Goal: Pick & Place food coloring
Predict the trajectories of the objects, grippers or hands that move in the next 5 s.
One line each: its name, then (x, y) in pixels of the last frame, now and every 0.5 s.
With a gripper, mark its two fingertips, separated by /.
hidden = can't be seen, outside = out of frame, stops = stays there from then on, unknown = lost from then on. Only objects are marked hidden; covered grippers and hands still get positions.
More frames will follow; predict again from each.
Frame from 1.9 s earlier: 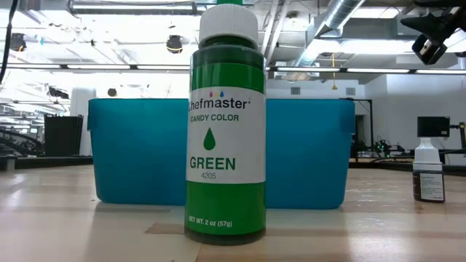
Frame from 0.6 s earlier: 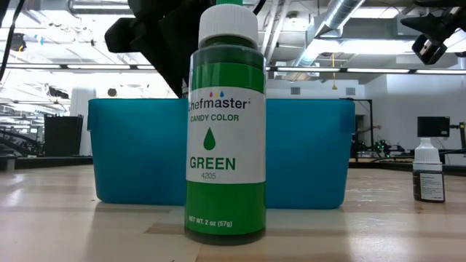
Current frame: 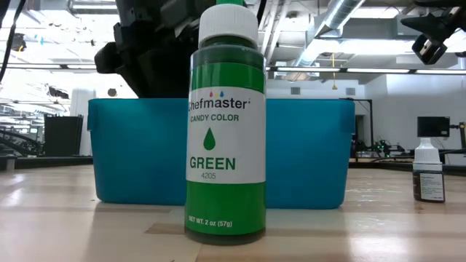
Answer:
robot's left gripper: (174, 128)/(180, 128) (178, 131)/(183, 131) (185, 131)/(187, 132) (182, 132)/(181, 133) (177, 167)/(176, 170) (177, 167)/(175, 171) (169, 166)/(164, 172) (164, 164)/(158, 172) (176, 112)/(175, 110) (168, 26)/(174, 3) outside

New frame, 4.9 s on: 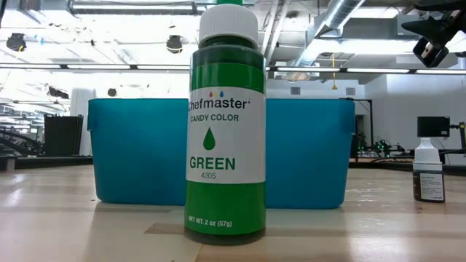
robot's left gripper: outside (165, 8)/outside (172, 13)/outside (156, 32)/(157, 14) (140, 54)/(141, 38) (129, 50)/(129, 34) (128, 52)/(127, 36) stops
robot's right gripper: (413, 10)/(403, 26) (428, 0)/(414, 18) outside outside/(401, 8) (366, 40)/(359, 50) (318, 60)/(314, 65) (311, 83)/(305, 89) (313, 109)/(305, 111) (301, 140)/(293, 140) (298, 160)/(290, 158) (295, 159)/(290, 157)

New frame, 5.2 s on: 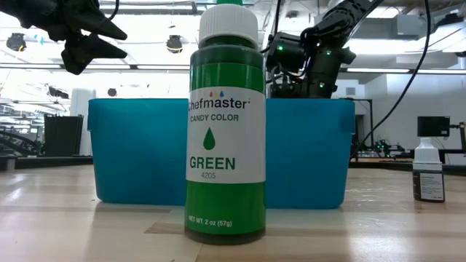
robot's left gripper: (127, 54)/(127, 38) (127, 54)/(127, 38) (127, 54)/(126, 39) (125, 57)/(123, 44) (112, 38)/(104, 23) (109, 53)/(99, 34) (105, 68)/(93, 51) (106, 70)/(94, 53) (101, 68)/(87, 50) (97, 65)/(80, 47) (97, 66)/(81, 47)
robot's right gripper: (294, 159)/(290, 157) (297, 160)/(295, 159) (311, 146)/(309, 146) (297, 85)/(295, 87) (280, 15)/(278, 20) outside outside outside/(224, 7) (203, 53)/(204, 58) (201, 106)/(202, 108) (208, 142)/(209, 143)

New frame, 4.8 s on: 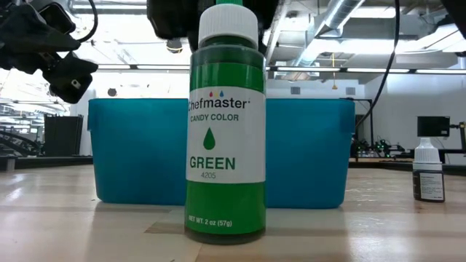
robot's right gripper: (202, 130)/(204, 132) (204, 144)/(205, 145) (206, 147)/(207, 148) (203, 146)/(204, 147) (199, 144)/(202, 146) (213, 148)/(215, 150) (269, 157)/(264, 156) (253, 77)/(250, 89) outside/(284, 11) (313, 15)/(303, 25) (340, 29)/(328, 39)

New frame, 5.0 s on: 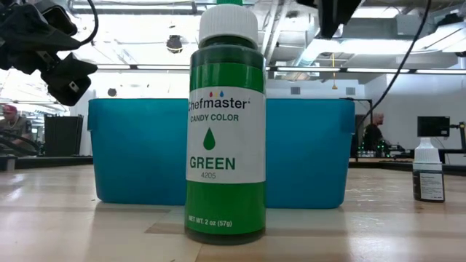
small dark food coloring bottle with white cap: (428, 172) (428, 172) (428, 172) (428, 172) (428, 172) (428, 172) (426, 172) (431, 175) (442, 180) (458, 180) (465, 180)
robot's left gripper: (97, 66)/(81, 46) (96, 68)/(82, 46) (96, 69)/(81, 47) (95, 72)/(81, 51) (95, 72)/(81, 51) (95, 72)/(81, 51) (95, 72)/(81, 51) (94, 76)/(80, 55) (93, 78)/(79, 58) (91, 81)/(77, 61) (91, 83)/(77, 64)
robot's right gripper: (340, 29)/(328, 39) (417, 40)/(394, 51) (449, 72)/(418, 82) (448, 110)/(418, 117) (422, 132)/(399, 136) (421, 132)/(398, 136) (428, 155)/(407, 157) (421, 160)/(401, 162) (422, 189)/(401, 188) (394, 169)/(379, 170) (414, 117)/(411, 121)

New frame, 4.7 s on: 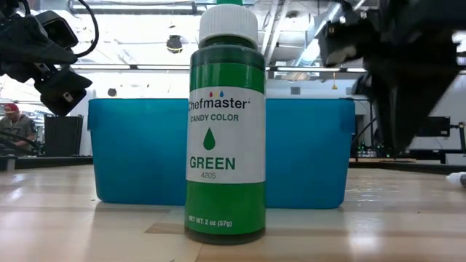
small dark food coloring bottle with white cap: (465, 180) (465, 180) (465, 180) (465, 180) (465, 180) (465, 180) (465, 180) (465, 180) (461, 181) (443, 181) (433, 181)
robot's left gripper: (91, 82)/(77, 62) (91, 85)/(77, 66) (90, 90)/(76, 72) (89, 93)/(75, 76) (89, 93)/(74, 77) (90, 93)/(74, 78) (90, 93)/(74, 78) (97, 94)/(85, 81) stops
robot's right gripper: (400, 150)/(389, 152) (422, 117)/(423, 122) (405, 119)/(418, 121) (425, 114)/(448, 114) (426, 124)/(451, 123) (416, 129)/(432, 127) (435, 120)/(440, 121) (464, 131)/(463, 133) outside (465, 179)/(460, 178) (446, 187)/(441, 186)

